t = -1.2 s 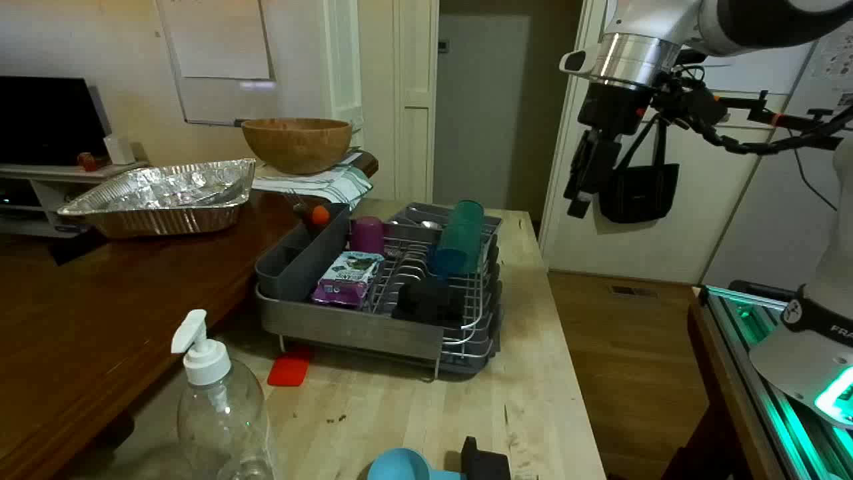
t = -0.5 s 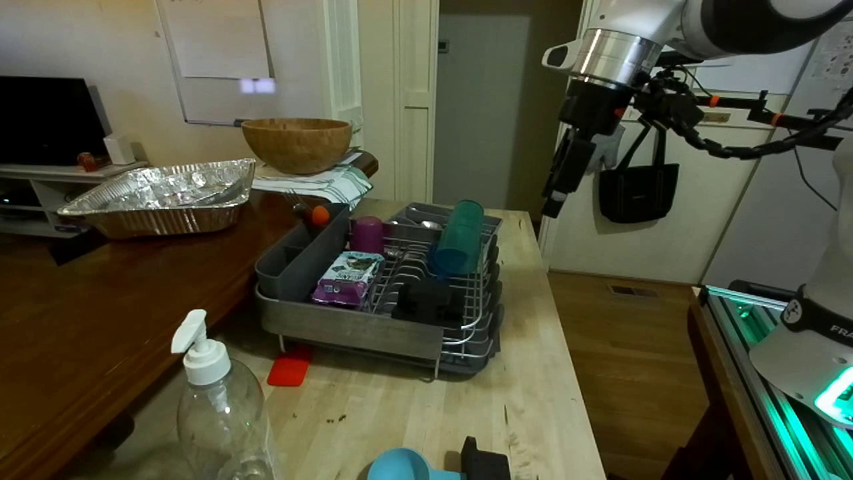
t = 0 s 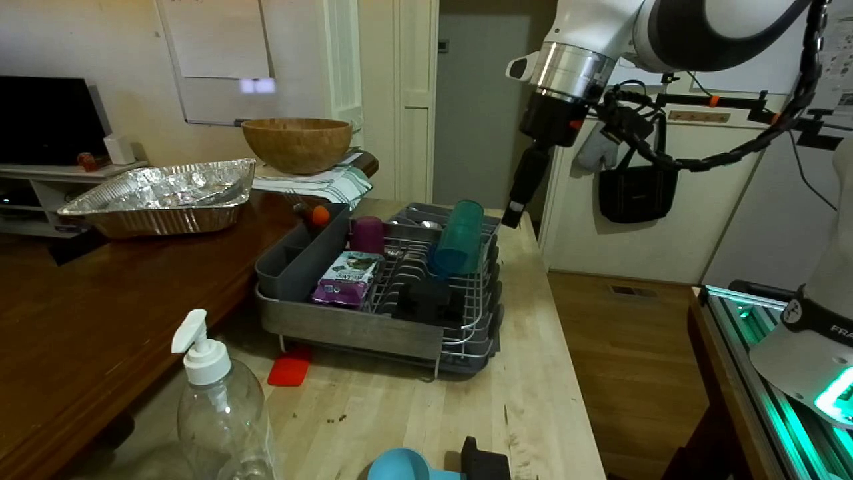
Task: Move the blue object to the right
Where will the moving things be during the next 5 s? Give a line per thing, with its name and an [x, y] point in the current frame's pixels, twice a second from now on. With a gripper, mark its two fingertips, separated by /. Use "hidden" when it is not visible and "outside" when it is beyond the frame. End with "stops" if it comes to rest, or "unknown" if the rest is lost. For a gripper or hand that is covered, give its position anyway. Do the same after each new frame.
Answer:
gripper: [515, 208]/[509, 226] [501, 216]/[494, 233] [457, 250]/[435, 270] [435, 267]/[404, 288] [459, 243]/[420, 265] [509, 240]/[468, 270] [506, 250]/[452, 270] [490, 276]/[430, 277] [468, 289]/[410, 280] [467, 304]/[410, 296] [454, 308]/[414, 302]

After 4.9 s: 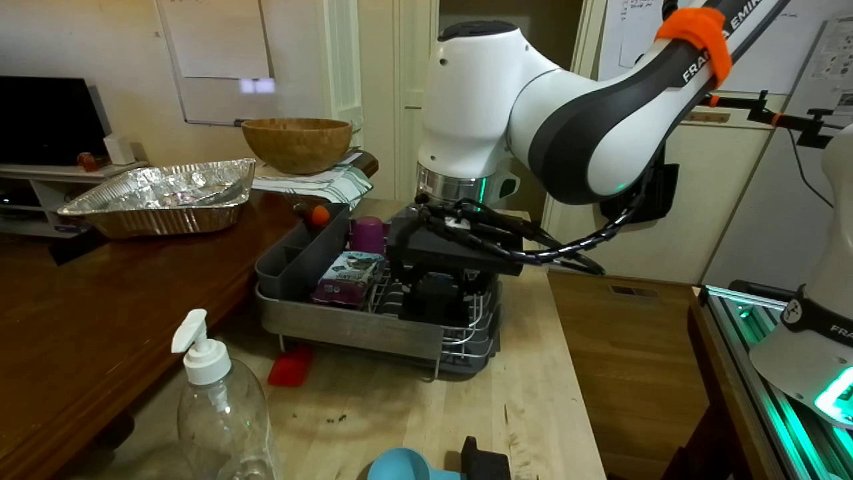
blue ladle with black grip block: [433, 285] [437, 273] [436, 212] [433, 215] [441, 208] [456, 197] [475, 183] [499, 168] [497, 165] [480, 174] [467, 191]
translucent teal cup: hidden [456, 242] [444, 264] [451, 265] stops
gripper: [454, 308]/[414, 302] [460, 292]/[417, 288] [462, 229]/[416, 222] [471, 229]/[430, 229] [470, 207]/[432, 209] [493, 196]/[460, 198] [517, 193]/[498, 199] [551, 158]/[537, 162] [551, 159]/[543, 167] [523, 167]/[515, 176] [513, 179]/[504, 188]

